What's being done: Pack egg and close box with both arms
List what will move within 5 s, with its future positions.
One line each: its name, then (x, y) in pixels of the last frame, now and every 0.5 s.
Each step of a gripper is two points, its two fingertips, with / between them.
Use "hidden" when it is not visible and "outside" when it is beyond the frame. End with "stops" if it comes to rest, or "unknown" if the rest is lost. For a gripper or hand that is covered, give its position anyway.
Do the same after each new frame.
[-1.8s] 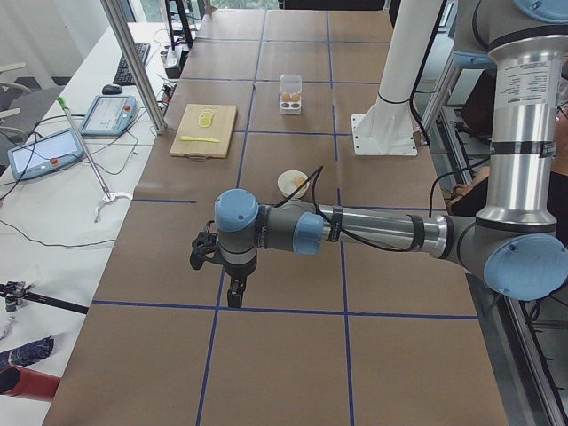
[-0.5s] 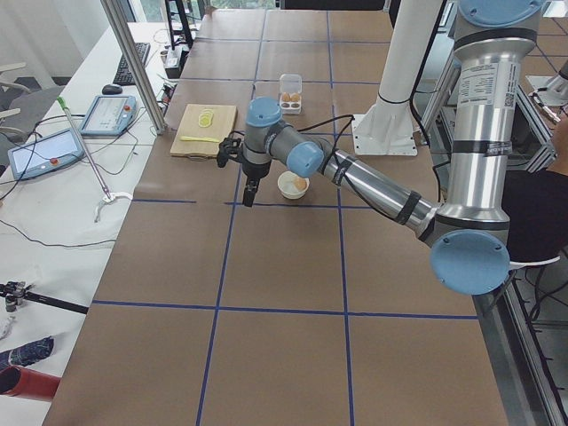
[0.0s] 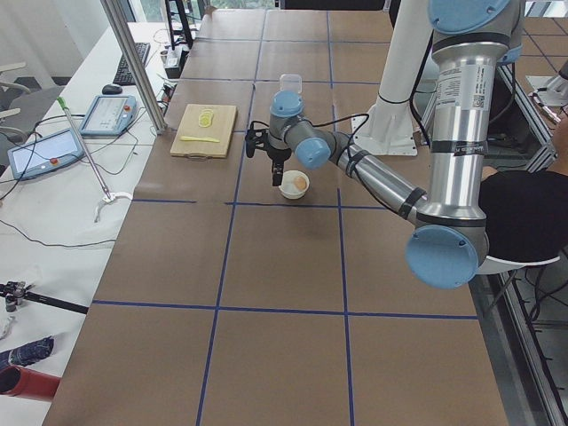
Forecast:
brown egg: (300, 183) (300, 183) (300, 183) (300, 183) (300, 183) (301, 184) (303, 185) (305, 185) (300, 172) (292, 154) (283, 135)
robot's left gripper: (282, 184)/(281, 163) (289, 180)/(287, 162) (292, 185)/(289, 169) (295, 190)/(292, 174) (298, 193)/(296, 177) (301, 193)/(298, 178) (304, 193)/(301, 178) (305, 191)/(302, 179) (304, 190)/(301, 179) (290, 181)/(286, 168) (280, 142)/(278, 129)

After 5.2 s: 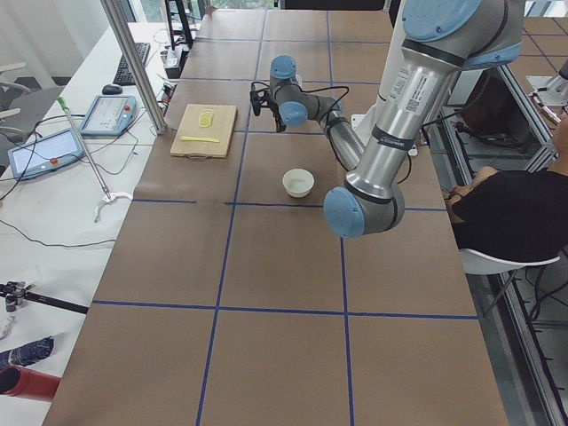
brown egg: (280, 129) hidden hidden hidden hidden hidden hidden (286, 105) hidden hidden hidden
robot's left gripper: (279, 129)/(276, 115) (284, 110)/(281, 97) (288, 104)/(286, 91) (291, 104)/(289, 91) (288, 104)/(285, 86) (278, 103)/(274, 85) (272, 109)/(269, 89) (251, 112)/(249, 92) (238, 120)/(238, 100) (235, 130)/(235, 110) (234, 140)/(236, 120)
robot's right gripper: (277, 9)/(278, 3) (277, 9)/(278, 3) (277, 9)/(278, 3) (278, 9)/(279, 4) (278, 9)/(279, 4) (274, 10)/(276, 5) (271, 34)/(273, 29) (280, 57)/(280, 56) (292, 77)/(292, 77) (290, 94)/(290, 94) (282, 92)/(282, 90)

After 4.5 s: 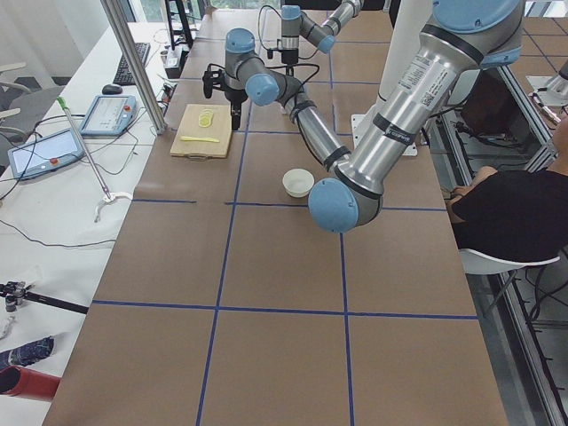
robot's left gripper: (235, 130)/(235, 110) (235, 140)/(236, 120) (219, 165)/(226, 145) (197, 216)/(212, 194) (206, 278)/(225, 253) (224, 304)/(241, 276) (232, 312)/(247, 283) (233, 313)/(248, 284) (233, 311)/(246, 282) (232, 306)/(240, 276) (231, 306)/(239, 275)
robot's right gripper: (290, 94)/(290, 94) (282, 93)/(283, 90) (264, 66)/(266, 58) (265, 38)/(264, 28) (270, 16)/(268, 7) (274, 9)/(273, 3) (276, 9)/(275, 2) stops

